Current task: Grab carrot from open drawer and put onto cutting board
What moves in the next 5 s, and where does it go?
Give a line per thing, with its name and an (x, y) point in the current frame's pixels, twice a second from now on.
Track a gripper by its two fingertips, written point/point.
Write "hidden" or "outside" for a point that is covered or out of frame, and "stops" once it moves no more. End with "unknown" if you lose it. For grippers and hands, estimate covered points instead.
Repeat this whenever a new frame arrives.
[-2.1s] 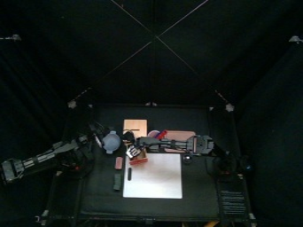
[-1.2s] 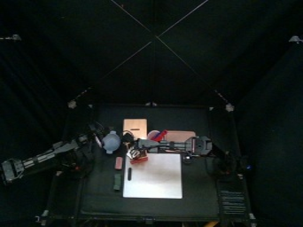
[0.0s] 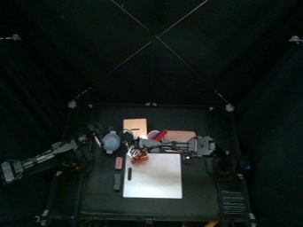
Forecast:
orange toy carrot: (137, 151) (139, 148) (155, 158) (156, 170) (157, 174) (158, 175) stops
left gripper: (112, 126)/(112, 127) (112, 126)/(112, 127) (112, 126)/(112, 127) (112, 127)/(113, 129) (113, 128)/(113, 130) (113, 129)/(114, 130) (118, 130)/(118, 131) (122, 141)/(122, 143) (125, 150)/(125, 151) (128, 151)/(128, 152) (129, 150)/(129, 151)
right gripper: (134, 152)/(139, 148) (136, 149)/(141, 145) (151, 158)/(157, 155) (153, 169)/(159, 167) (153, 173)/(161, 173) (152, 170)/(164, 169) (156, 163)/(164, 158) (156, 155)/(159, 149) (151, 152)/(152, 149) (148, 152)/(148, 151) (147, 153)/(147, 151)

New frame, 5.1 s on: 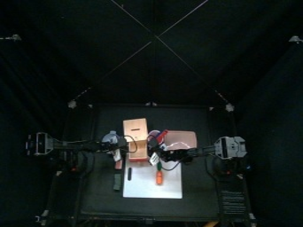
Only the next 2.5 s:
left gripper: (129, 150)/(129, 151) (128, 151)/(128, 152) (126, 152)/(126, 153) (125, 146)/(125, 148) (123, 141)/(123, 142) (122, 138)/(122, 139)
right gripper: (146, 153)/(147, 151) (145, 154)/(146, 152) (144, 154)/(145, 153) (147, 155)/(147, 154) (150, 156)/(150, 155) (151, 157)/(151, 155)

